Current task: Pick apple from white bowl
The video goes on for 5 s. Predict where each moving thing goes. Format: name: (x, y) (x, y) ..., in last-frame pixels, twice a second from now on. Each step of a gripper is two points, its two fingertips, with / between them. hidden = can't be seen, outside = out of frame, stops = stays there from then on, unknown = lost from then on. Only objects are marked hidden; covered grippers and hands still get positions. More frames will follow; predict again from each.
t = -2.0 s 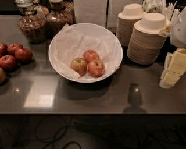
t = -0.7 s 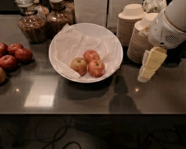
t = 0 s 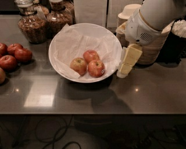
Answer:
robot gripper with yellow fingers: (121, 76)/(117, 31) (110, 75)/(104, 30) (107, 74)/(102, 30) (99, 72)/(95, 30) (94, 72)/(89, 33) (90, 74)/(83, 38) (88, 77)/(76, 41) (89, 78)/(76, 43) (92, 77)/(77, 40) (92, 75)/(75, 36) (92, 68)/(75, 26)

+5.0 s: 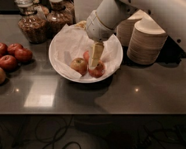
robot gripper with yellow fingers: (92, 68)/(75, 26) (90, 66)/(74, 29) (88, 65)/(74, 31) (86, 63)/(74, 34) (85, 64)/(74, 37) (84, 67)/(73, 38) (84, 68)/(73, 38) (87, 71)/(72, 36) (84, 73)/(71, 41) (82, 75)/(71, 47) (81, 76)/(71, 54)

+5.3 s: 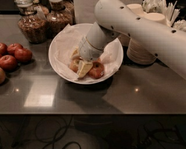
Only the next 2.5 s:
yellow-red apple: (78, 66) (78, 66) (78, 66) (79, 63) (82, 58) (87, 51)
robot gripper with yellow fingers: (79, 77)/(71, 58) (79, 77)/(71, 58) (80, 77)/(71, 59) (79, 74)/(72, 56) (82, 68)/(75, 49) (88, 62)/(80, 42)

